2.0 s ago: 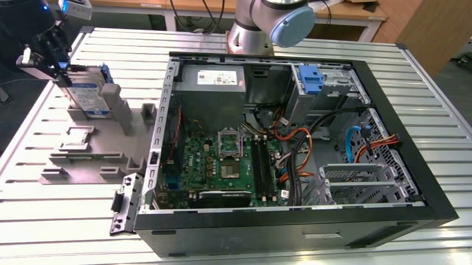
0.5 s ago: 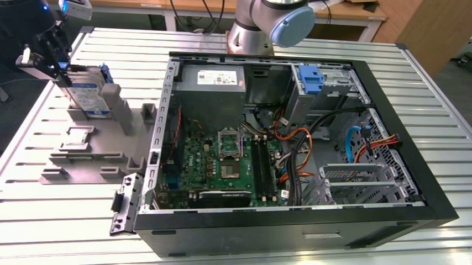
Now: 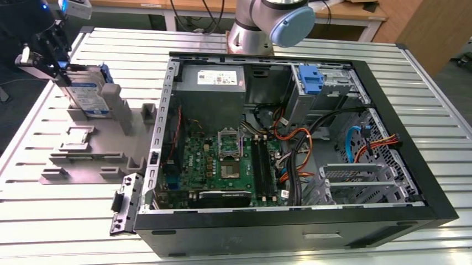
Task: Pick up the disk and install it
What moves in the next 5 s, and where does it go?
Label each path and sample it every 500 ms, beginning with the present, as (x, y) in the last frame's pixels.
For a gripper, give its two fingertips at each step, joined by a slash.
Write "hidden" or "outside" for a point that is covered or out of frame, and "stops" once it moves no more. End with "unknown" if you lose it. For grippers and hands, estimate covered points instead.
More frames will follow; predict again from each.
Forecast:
hard disk in blue caddy: (91, 91) (90, 90) (89, 88) (88, 86) (87, 85) (86, 83) (85, 81) (84, 79) (83, 77) (82, 74) (80, 71)
gripper: (70, 76)/(65, 85) (69, 75)/(64, 84) (68, 73)/(63, 82) (67, 71)/(62, 81) (66, 70)/(61, 79) (65, 68)/(60, 77) (64, 66)/(58, 75) (62, 63)/(57, 73) (61, 61)/(55, 70) (59, 58)/(53, 67) (57, 54)/(51, 63)

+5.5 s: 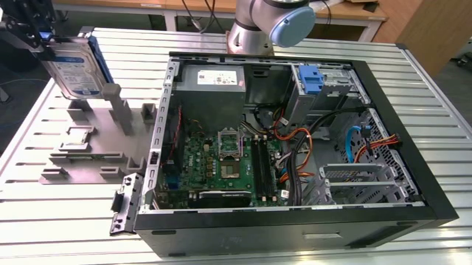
hard disk in blue caddy: (79, 69) (77, 66) (76, 64) (74, 61) (73, 58) (71, 55) (69, 52) (67, 49) stops
gripper: (55, 51)/(49, 60) (53, 48)/(47, 57) (51, 45)/(45, 54) (50, 42)/(43, 51) (48, 39)/(42, 49) (46, 36)/(39, 45) (44, 32)/(37, 42) (42, 29)/(35, 38) stops

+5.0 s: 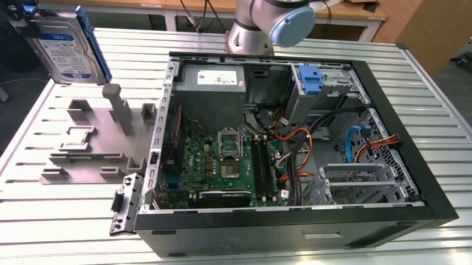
hard disk in blue caddy: (67, 48) (66, 46) (65, 45) (64, 43) (64, 43) (64, 42) (63, 42) (63, 41) (62, 40) stops
gripper: (41, 28)/(34, 37) (41, 27)/(33, 36) (39, 25)/(32, 34) (38, 23)/(31, 33) (38, 22)/(31, 32) (38, 22)/(31, 31) (38, 22)/(31, 31) (37, 21)/(30, 30) (37, 20)/(29, 29) stops

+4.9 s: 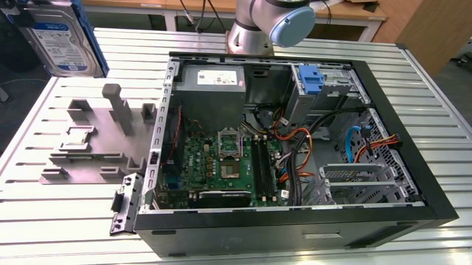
hard disk in blue caddy: (61, 38) (61, 37) (60, 35) (59, 34) (58, 33) (58, 32) (58, 31) (57, 30) (56, 29) stops
gripper: (35, 17)/(28, 26) (34, 16)/(27, 25) (33, 14)/(26, 24) (33, 13)/(25, 22) (32, 12)/(24, 21) (31, 10)/(23, 19) (30, 9)/(22, 18) (29, 8)/(21, 17) (28, 6)/(20, 15) (27, 4)/(19, 13) (26, 3)/(18, 12)

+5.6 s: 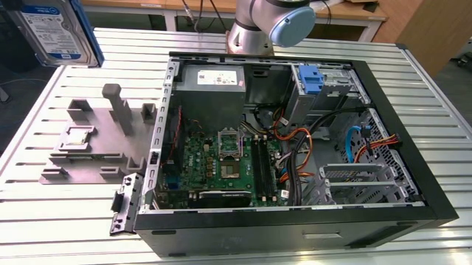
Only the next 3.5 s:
hard disk in blue caddy: (54, 24) (53, 22) (52, 20) (50, 17) (50, 15) (48, 13) (47, 11) (46, 8)
gripper: (25, 1)/(16, 10) outside/(15, 8) outside/(14, 6) outside/(12, 3) outside/(11, 1) outside outside outside

